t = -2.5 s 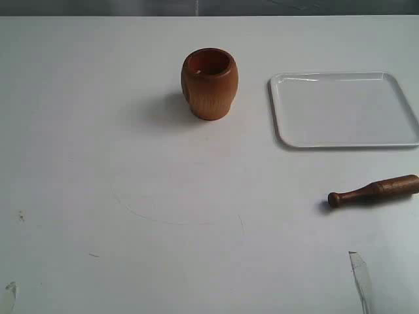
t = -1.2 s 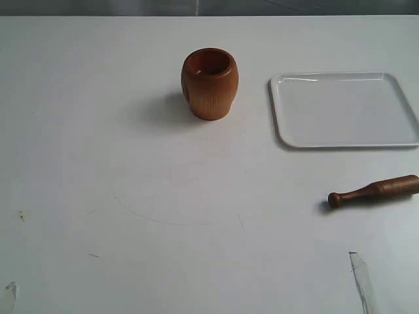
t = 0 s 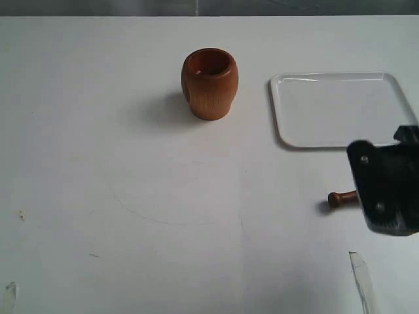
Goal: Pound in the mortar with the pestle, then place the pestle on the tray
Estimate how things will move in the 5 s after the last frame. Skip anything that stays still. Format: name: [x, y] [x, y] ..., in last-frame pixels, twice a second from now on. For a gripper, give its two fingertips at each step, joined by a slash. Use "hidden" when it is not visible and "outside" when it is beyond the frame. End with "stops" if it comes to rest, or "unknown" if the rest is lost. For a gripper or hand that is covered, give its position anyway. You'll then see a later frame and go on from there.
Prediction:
brown wooden pestle: [376, 190] hidden hidden hidden hidden [366, 186] [369, 178] [367, 171] [351, 148] [262, 29] [200, 30]
robot's right gripper: [400, 227]/[400, 227] [348, 201]/[346, 162] [356, 215]/[349, 179] [348, 207]/[342, 182] [347, 191]/[344, 174] [327, 190]/[326, 167] [328, 178]/[329, 163] [331, 170]/[333, 159] [310, 142]/[314, 130] outside outside

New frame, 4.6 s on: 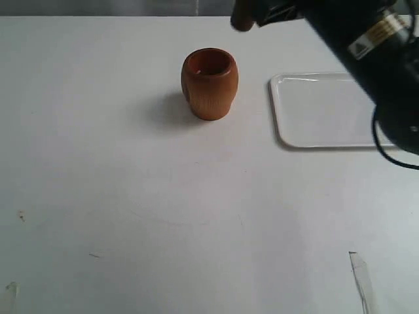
brown wooden pestle: [244, 5] [202, 32] [213, 39] hidden hidden [210, 1] [209, 30] hidden [212, 18] [244, 23] [322, 45]
robot's right gripper: outside outside [209, 22]/[220, 19] outside [198, 27]/[208, 23] outside [201, 26]/[212, 22] outside [200, 17]/[211, 13] outside [332, 33]/[344, 25]

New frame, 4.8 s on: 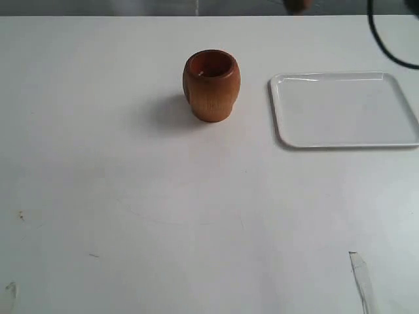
brown wooden pestle: [296, 1] [362, 111] [348, 118] [343, 96] [327, 77] stops
robot's right gripper: outside [325, 105]/[331, 96] [332, 113]/[353, 81] [411, 1]/[411, 1] outside outside outside outside [404, 182]/[404, 182] outside outside

